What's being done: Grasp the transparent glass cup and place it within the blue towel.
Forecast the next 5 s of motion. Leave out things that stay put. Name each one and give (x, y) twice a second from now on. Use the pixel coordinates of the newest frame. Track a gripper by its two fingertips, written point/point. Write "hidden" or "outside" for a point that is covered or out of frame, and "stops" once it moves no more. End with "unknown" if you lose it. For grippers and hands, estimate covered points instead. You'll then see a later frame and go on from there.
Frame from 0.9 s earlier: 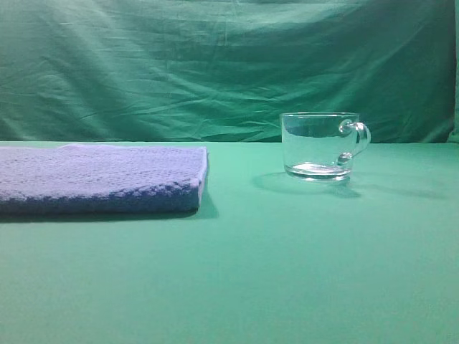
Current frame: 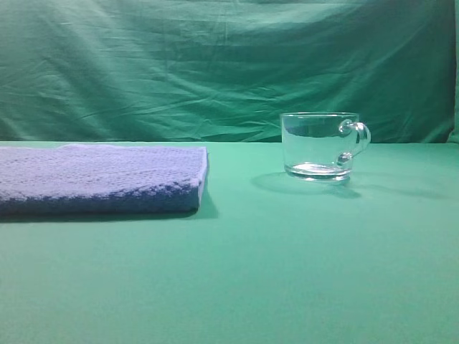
transparent glass cup: (321, 145) (321, 145) (321, 145) (321, 145) (321, 145) (321, 145) (315, 144) (269, 100) (145, 59) (51, 126) (48, 136)
black robot gripper: outside outside outside outside outside (341, 90)/(414, 89) (338, 126)/(377, 125) (291, 106)/(307, 105) (166, 66)/(181, 65) (76, 137)/(93, 134) (65, 152)/(101, 145)

